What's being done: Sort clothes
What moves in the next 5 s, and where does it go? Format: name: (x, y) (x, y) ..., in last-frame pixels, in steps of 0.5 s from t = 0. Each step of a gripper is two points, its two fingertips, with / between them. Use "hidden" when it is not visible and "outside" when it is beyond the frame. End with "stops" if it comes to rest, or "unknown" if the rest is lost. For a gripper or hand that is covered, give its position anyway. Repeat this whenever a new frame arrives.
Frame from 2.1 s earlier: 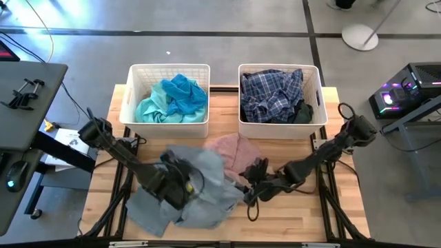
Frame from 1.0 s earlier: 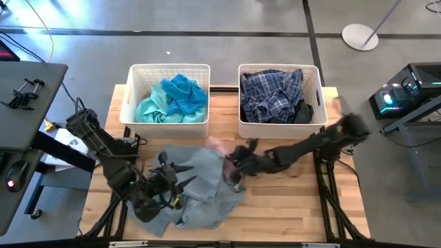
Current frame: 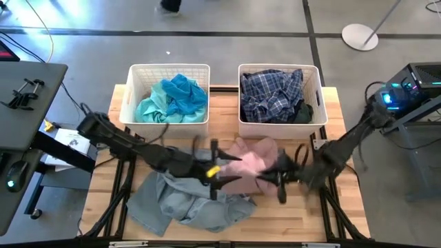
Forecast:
pink shirt: (251, 166) (255, 171) (256, 172) (256, 173) (258, 172) (250, 168) (240, 163) (213, 136) (188, 119) (178, 112) (178, 111)
robot's left gripper: (242, 161)/(242, 178) (252, 176)/(250, 190) (251, 174)/(249, 188) (251, 186)/(245, 199) (250, 172)/(247, 184) (241, 161)/(242, 166) (241, 169)/(241, 169) (161, 74)/(161, 74) (149, 53)/(149, 53) (171, 100)/(172, 101) (168, 84)/(175, 90)
robot's right gripper: (256, 175)/(256, 175) (268, 177)/(270, 175) (268, 186)/(275, 175) (271, 200)/(276, 187) (272, 206)/(276, 193) (270, 202)/(275, 189) (269, 201)/(275, 188) (269, 201)/(274, 188) (264, 195)/(270, 182) stops

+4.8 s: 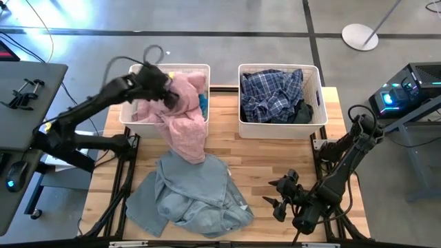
pink shirt: (178, 112) (177, 110) (176, 109) (175, 107) (177, 110) (177, 110) (175, 108) (174, 106) (173, 104) (167, 96) (165, 96)
robot's left gripper: (168, 92)/(175, 97) (177, 112)/(178, 118) (192, 153)/(189, 159) (204, 148)/(196, 153) (193, 121)/(193, 121) (164, 96)/(164, 96) (195, 157)/(193, 159) (198, 151)/(190, 160) (191, 147)/(191, 147) (164, 76)/(164, 76) (166, 76)/(166, 76)

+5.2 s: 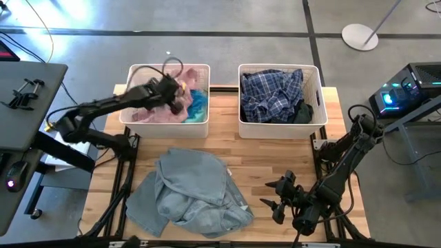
pink shirt: (166, 99) (168, 100) (168, 103) (169, 106) (174, 109) (174, 110) (173, 109) (173, 103) (173, 96) (172, 98) hidden
light blue jeans: (189, 196) (189, 196) (189, 196) (189, 196) (189, 196) (189, 196) (189, 193) (192, 182) (197, 155) (197, 114) (194, 104)
white laundry basket: (166, 101) (167, 104) (167, 105) (168, 107) (172, 112) (172, 112) (172, 112) (172, 107) (172, 100) stops
robot's left gripper: (171, 94)/(171, 95) (164, 86)/(171, 92) (182, 93)/(186, 99) (187, 113)/(190, 117) (195, 137)/(195, 138) (196, 203)/(195, 206) (188, 214)/(180, 228) (197, 179)/(196, 192) (203, 181)/(203, 182) (167, 93)/(169, 95) (110, 18)/(113, 19)
robot's right gripper: (260, 198)/(265, 185) (259, 198)/(264, 184) (259, 198)/(264, 184) (257, 196)/(262, 183) (239, 213)/(240, 198) (230, 211)/(229, 196) (236, 217)/(236, 202) (239, 221)/(238, 206) (248, 237)/(247, 220) (250, 237)/(249, 220) (247, 232)/(246, 215)

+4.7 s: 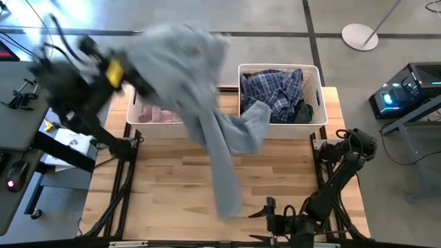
light blue jeans: (196, 98) (193, 108) (190, 118) (188, 119) (187, 114) (186, 113) (185, 112) (188, 113) (191, 117) (191, 121) (189, 116)
robot's left gripper: (139, 44)/(141, 45) (140, 39)/(142, 41) (170, 88)/(171, 90) (170, 97)/(174, 102) (164, 90)/(170, 97) (168, 113)/(172, 121) (170, 125)/(171, 130) (173, 105)/(173, 105) (173, 99)/(173, 99) (180, 108)/(180, 108) (177, 90)/(181, 95)
robot's right gripper: (249, 235)/(248, 218) (244, 230)/(244, 213) (245, 232)/(245, 215) (246, 233)/(245, 216) (244, 227)/(245, 210) (242, 224)/(243, 208) (242, 223)/(243, 207) (240, 222)/(241, 205) (238, 219)/(239, 202) stops

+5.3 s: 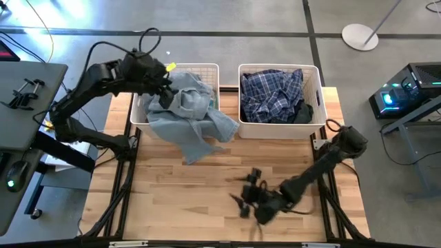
light blue jeans: (189, 115) (189, 115) (189, 115) (189, 114) (189, 114) (189, 121) (185, 118) (182, 110) (181, 109) stops
robot's left gripper: (172, 83)/(178, 90) (177, 109)/(181, 117) (178, 110)/(181, 118) (177, 108)/(181, 116) (177, 108)/(181, 116) (177, 108)/(181, 116) (177, 106)/(180, 114) (165, 78)/(170, 86) (167, 90)/(172, 99) (168, 89)/(172, 94) (180, 93)/(181, 94)
robot's right gripper: (229, 195)/(233, 181) (216, 155)/(223, 144) (215, 153)/(221, 145) (218, 146)/(223, 138) (209, 142)/(213, 136) (202, 156)/(202, 156) (198, 151)/(198, 151) (179, 90)/(179, 90) (187, 107)/(189, 105) (198, 101)/(201, 91) (235, 135)/(235, 121)

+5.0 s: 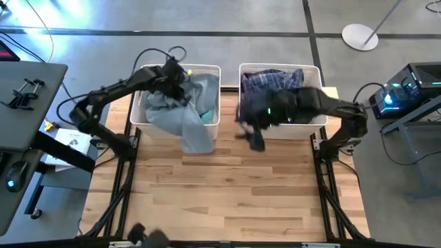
light blue jeans: (183, 107) (181, 104) (180, 104) (174, 105) (171, 107) (171, 107) (171, 107) (171, 106) (174, 95) stops
robot's left gripper: (180, 93)/(181, 94) (177, 86)/(177, 86) (164, 84)/(164, 84) (155, 114)/(155, 114) (147, 116)/(147, 116) (154, 150)/(154, 150) (154, 148)/(159, 155) (177, 161)/(177, 162) (174, 77)/(174, 77) (183, 88)/(183, 88) (184, 85)/(187, 88)
robot's right gripper: (235, 135)/(235, 121) (227, 160)/(225, 147) (205, 154)/(207, 142) (178, 143)/(178, 142) (173, 98)/(173, 98) (210, 114)/(210, 114) (236, 145)/(236, 145) (252, 173)/(252, 173) (255, 177)/(255, 176) stops

